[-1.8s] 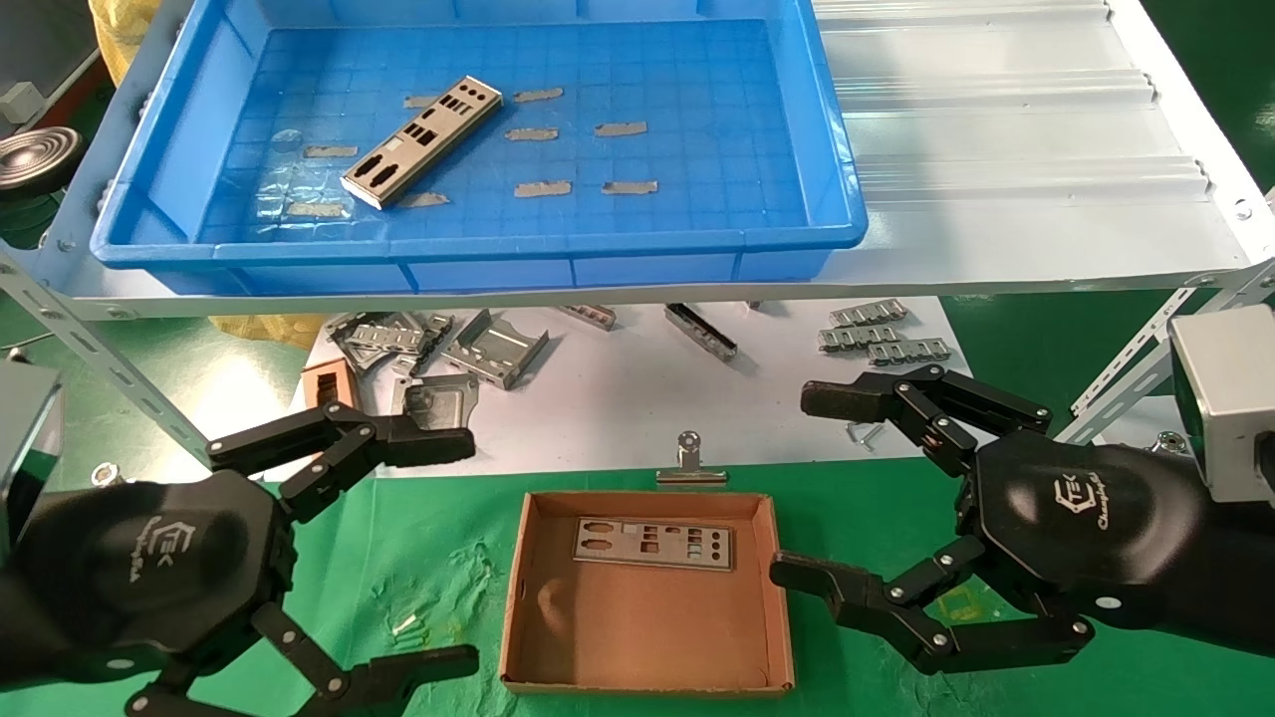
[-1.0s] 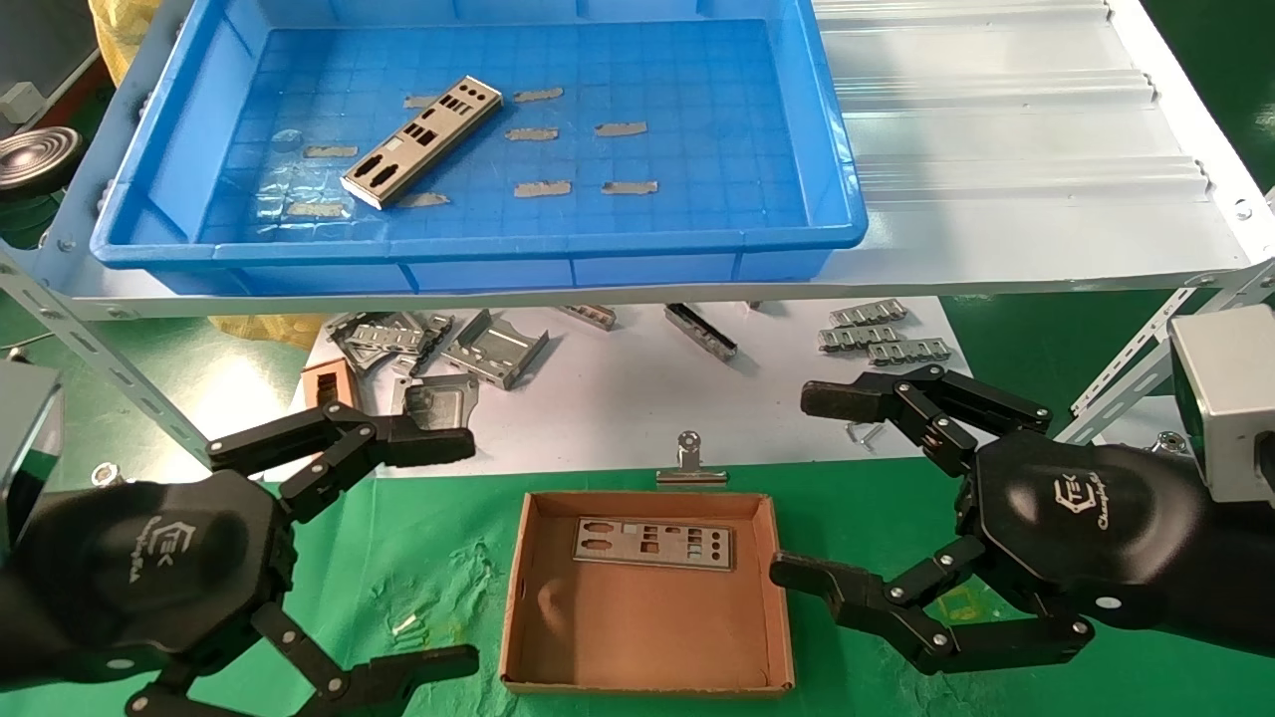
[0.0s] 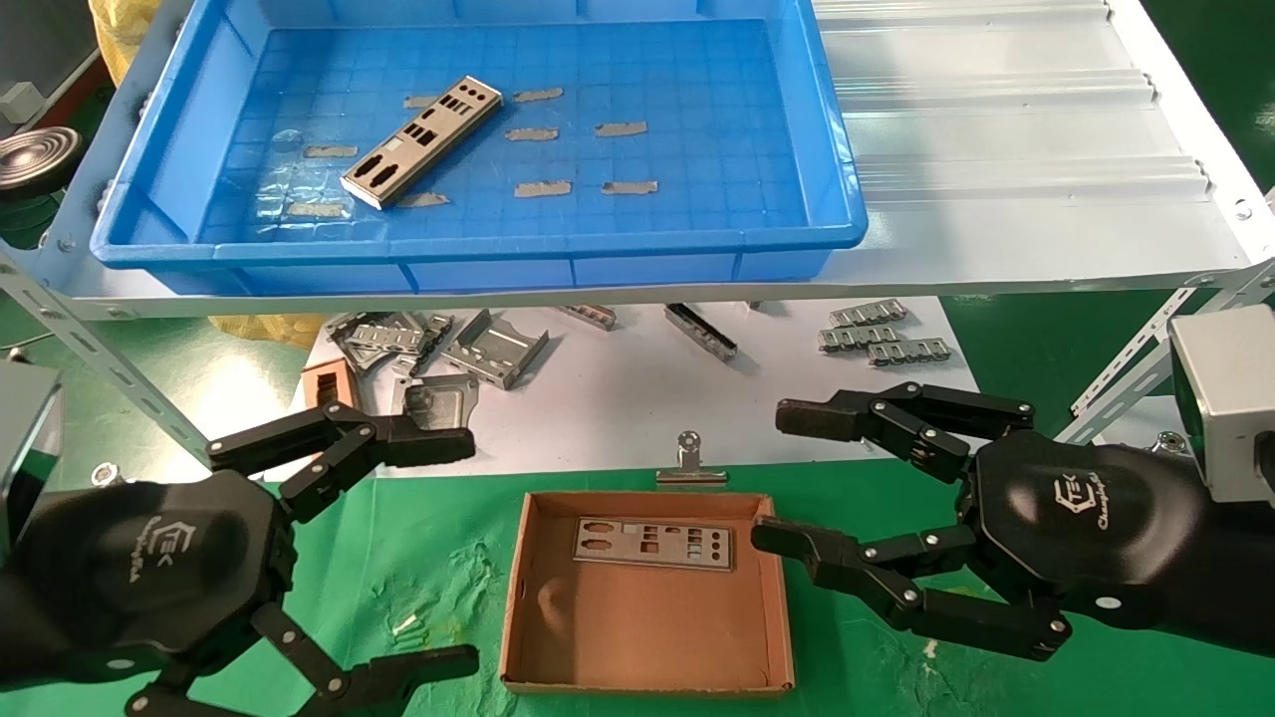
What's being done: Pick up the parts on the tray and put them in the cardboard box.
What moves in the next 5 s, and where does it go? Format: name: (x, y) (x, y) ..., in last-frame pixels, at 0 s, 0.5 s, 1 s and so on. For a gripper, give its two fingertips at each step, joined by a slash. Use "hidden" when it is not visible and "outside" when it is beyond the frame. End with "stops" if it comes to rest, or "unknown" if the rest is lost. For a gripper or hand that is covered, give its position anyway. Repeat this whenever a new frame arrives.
silver metal I/O shield plate: (420, 141) (420, 141) (420, 141) (420, 141) (420, 141) (420, 141) (422, 142) (424, 129) (421, 112) (417, 112) (420, 124)
robot's left gripper: (461, 640)/(460, 467) (462, 627)/(460, 456) (502, 307)/(467, 201) (511, 116)/(454, 58) (493, 119)/(431, 69) (491, 130)/(432, 82) (494, 137)/(446, 96) (486, 119)/(458, 95) (478, 71)/(455, 50) (474, 103)/(452, 84) (477, 120)/(455, 102)
robot's right gripper: (769, 535)/(785, 404) (757, 493)/(766, 433) (756, 468)/(758, 454) (756, 465)/(758, 457) (756, 466)/(758, 456) (756, 482)/(762, 442) (764, 523)/(779, 411) (780, 554)/(798, 393) stops

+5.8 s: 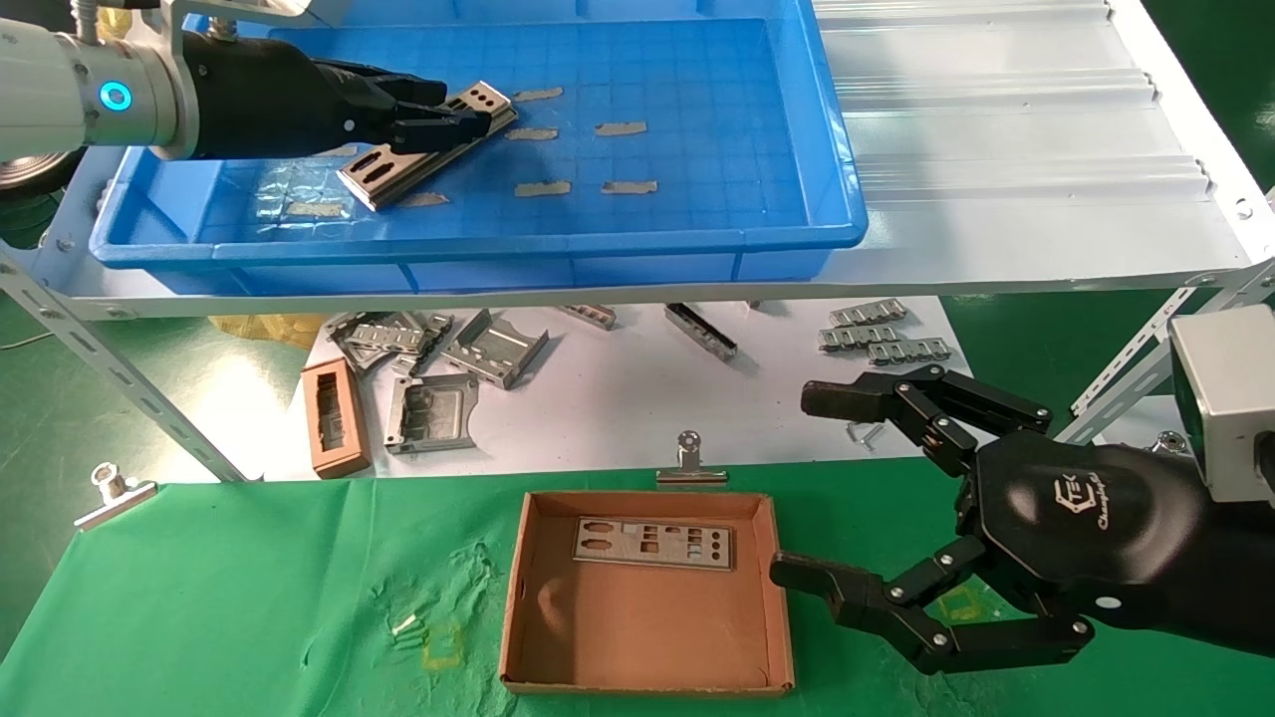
silver metal I/O shield plate: (424, 143) (445, 130) (466, 116) (517, 169) (618, 408) (660, 578) (646, 550) (647, 566) stops
robot's left gripper: (486, 121)/(455, 96) (480, 103)/(456, 84) (483, 45)/(461, 25) (565, 120)/(551, 89) (641, 432)/(639, 394) (676, 568)/(675, 535) (679, 563)/(677, 531) (687, 566)/(681, 519) (674, 566)/(656, 490) (661, 567)/(639, 476) (625, 557)/(602, 456)

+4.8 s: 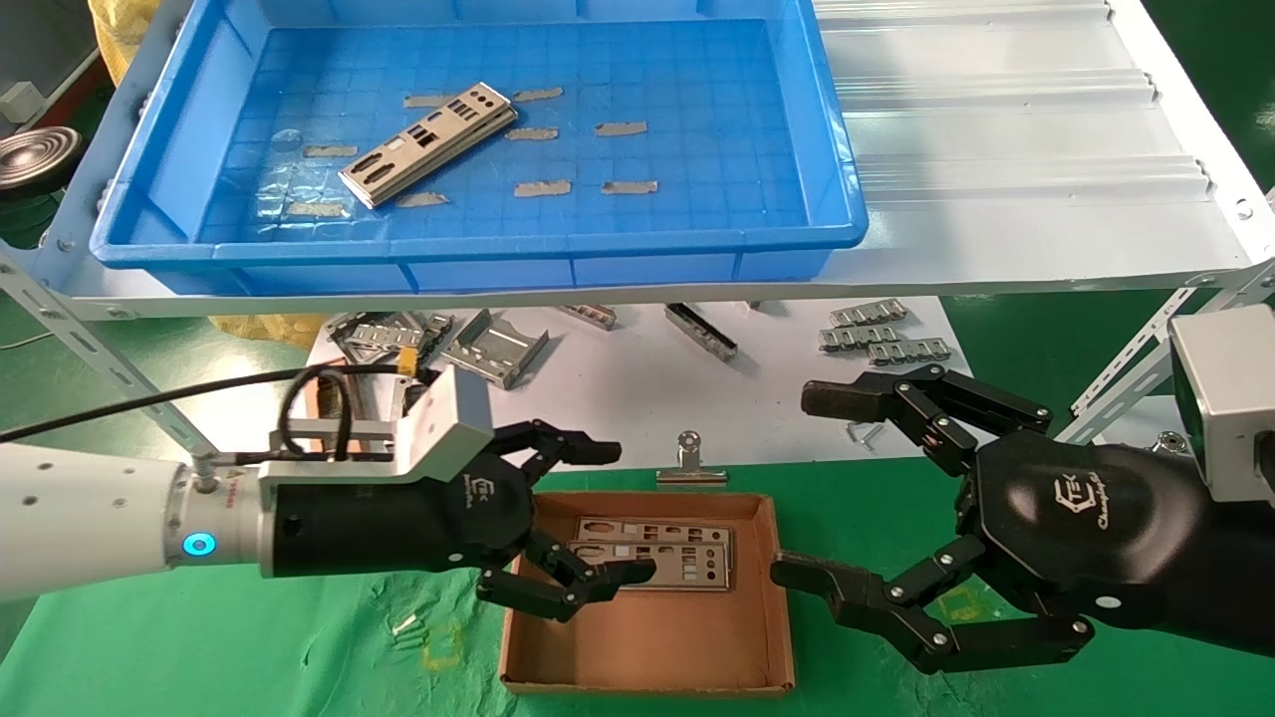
robot's left gripper: (641, 560)/(618, 463) (595, 557)/(574, 448) (531, 580)/(517, 446) (463, 639)/(462, 466) (455, 647)/(456, 470) (460, 642)/(460, 468) stops

